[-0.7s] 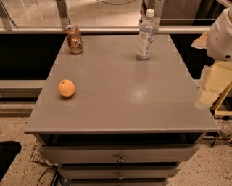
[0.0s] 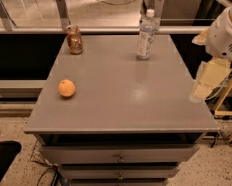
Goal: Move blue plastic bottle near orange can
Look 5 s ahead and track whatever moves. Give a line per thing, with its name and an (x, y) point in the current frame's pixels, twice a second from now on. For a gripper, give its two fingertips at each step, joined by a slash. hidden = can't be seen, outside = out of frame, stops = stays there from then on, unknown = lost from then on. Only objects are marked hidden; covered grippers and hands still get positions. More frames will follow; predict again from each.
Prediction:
clear plastic water bottle: (146, 36) (146, 36) (146, 36) (146, 36) (146, 36) (146, 36) (146, 36) (146, 36) (146, 36) (145, 35) (141, 32)
robot gripper with yellow fingers: (194, 99)/(193, 41) (182, 89)/(192, 40) (168, 77)/(187, 38) (157, 64)/(183, 33) (151, 53)/(179, 28) (146, 46)/(173, 23) (141, 41)/(163, 22) (138, 36)/(152, 23) (139, 33)/(147, 24) (138, 33)/(145, 24) (134, 30)/(141, 21)

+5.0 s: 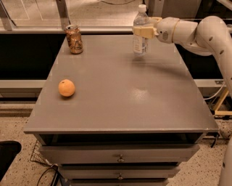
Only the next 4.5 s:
clear plastic water bottle: (141, 32) (131, 27) (119, 25) (107, 26) (99, 28) (94, 33) (89, 37) (88, 37) stops
robot gripper with yellow fingers: (134, 30)/(141, 21) (123, 24)/(131, 14) (110, 23)/(118, 12) (98, 23)/(106, 14) (90, 25)/(98, 16) (85, 29)/(93, 20) (80, 33)/(88, 25) (79, 34)/(87, 25) stops

